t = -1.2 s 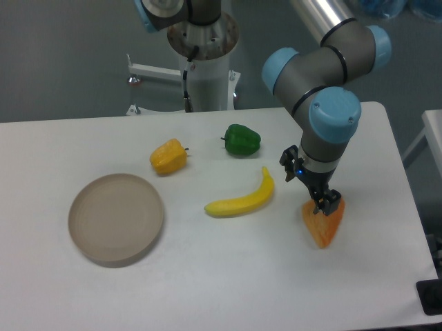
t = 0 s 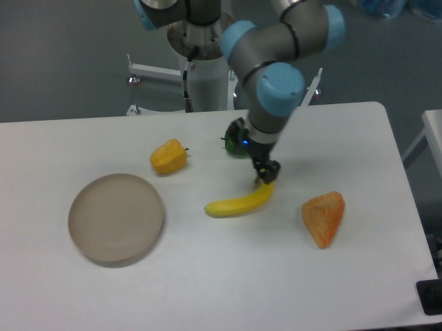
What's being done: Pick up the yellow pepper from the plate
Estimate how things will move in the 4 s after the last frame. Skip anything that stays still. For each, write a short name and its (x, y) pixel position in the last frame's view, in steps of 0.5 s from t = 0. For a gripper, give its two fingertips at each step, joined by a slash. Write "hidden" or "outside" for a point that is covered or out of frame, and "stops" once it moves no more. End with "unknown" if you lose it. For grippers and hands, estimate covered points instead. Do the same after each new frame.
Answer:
yellow bell pepper: (168, 157) (168, 157) (168, 157) (168, 157) (168, 158) (175, 159) (206, 160) (247, 169) (270, 181)
gripper: (259, 178)/(237, 151) (197, 164)/(177, 138) (179, 160)/(162, 134) (181, 163)/(164, 137) (179, 167)/(165, 146) (173, 158)/(173, 157) (212, 158)/(211, 157) (249, 166)/(248, 165) (278, 183)/(277, 182)

